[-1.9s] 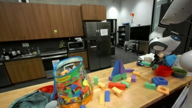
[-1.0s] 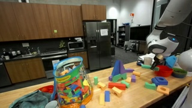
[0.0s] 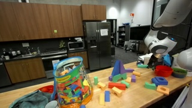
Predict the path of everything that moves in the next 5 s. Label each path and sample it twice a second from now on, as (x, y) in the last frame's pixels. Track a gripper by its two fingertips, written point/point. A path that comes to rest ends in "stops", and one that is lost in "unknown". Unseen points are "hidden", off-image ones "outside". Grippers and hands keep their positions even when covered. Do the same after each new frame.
long green cylinder block: (145, 66) (144, 66) (143, 67) (142, 66) (142, 65) (142, 65) (141, 64) stops
gripper: (147, 66)/(147, 68) (146, 65)/(146, 68) (144, 66)/(145, 69) (147, 70)/(147, 72) (145, 67)/(144, 69) (143, 65)/(142, 66) (143, 64)/(142, 65) stops

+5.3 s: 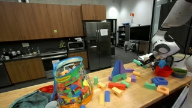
long green cylinder block: (140, 64) (141, 65) (143, 67) (144, 68) (146, 70) (147, 71) (147, 72) (151, 77) (150, 76) (150, 74) (149, 73)
gripper: (142, 65)/(141, 66) (142, 66)/(141, 68) (144, 68)/(145, 70) (145, 68)/(147, 70) (147, 69)/(150, 71) (146, 67)/(149, 69) (147, 70)/(150, 72) (150, 76)/(154, 77) (151, 76)/(155, 78) (150, 75)/(154, 77) (148, 72)/(152, 74)

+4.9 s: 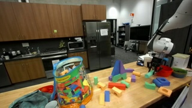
long green cylinder block: (150, 74) (148, 71) (146, 70) (145, 70) (144, 71) (145, 69) (147, 68) stops
gripper: (149, 73)/(153, 75) (147, 69)/(151, 71) (145, 69)/(148, 70) (144, 70)/(148, 71) (143, 70)/(147, 72) (143, 67)/(146, 70) (149, 67)/(151, 70) (149, 67)/(151, 70) (149, 67)/(151, 70) (149, 67)/(151, 70) (147, 66)/(150, 68)

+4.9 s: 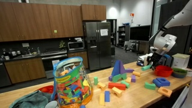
long green cylinder block: (147, 67) (148, 69) (151, 71) (151, 69) (150, 70) (147, 71) (146, 73) (141, 73) (139, 74) stops
gripper: (147, 66)/(150, 69) (147, 67)/(150, 69) (149, 70)/(153, 72) (151, 68)/(154, 70) (148, 68)/(152, 70) (145, 69)/(150, 71) (143, 71)/(147, 72) (140, 71)/(144, 73) (137, 73)/(141, 74) stops

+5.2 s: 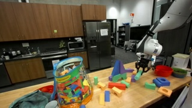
long green cylinder block: (139, 75) (140, 75) (139, 77) (137, 80) (137, 79) (139, 79) (141, 80) (143, 80) (142, 81) (142, 79) (143, 76)
gripper: (137, 73)/(141, 75) (138, 73)/(142, 75) (138, 74)/(142, 76) (136, 78)/(140, 79) (134, 77)/(138, 79) (137, 77)/(141, 79) (140, 78)/(144, 79) (141, 79)/(145, 81) (141, 79)/(145, 81) (141, 78)/(145, 79) (142, 74)/(146, 75)

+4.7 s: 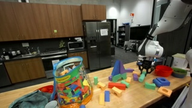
long green cylinder block: (143, 76) (143, 76) (143, 75) (138, 70) (135, 64) (134, 59) (138, 59) (137, 61) (134, 62) (135, 65) (136, 68)
gripper: (141, 75)/(145, 77) (142, 74)/(146, 75) (141, 74)/(145, 75) (137, 68)/(140, 69) (134, 62)/(137, 63) (132, 57)/(135, 59) (138, 55)/(141, 57) (136, 58)/(139, 60) (134, 59)/(137, 60) (132, 59)/(135, 61) (132, 62)/(136, 64)

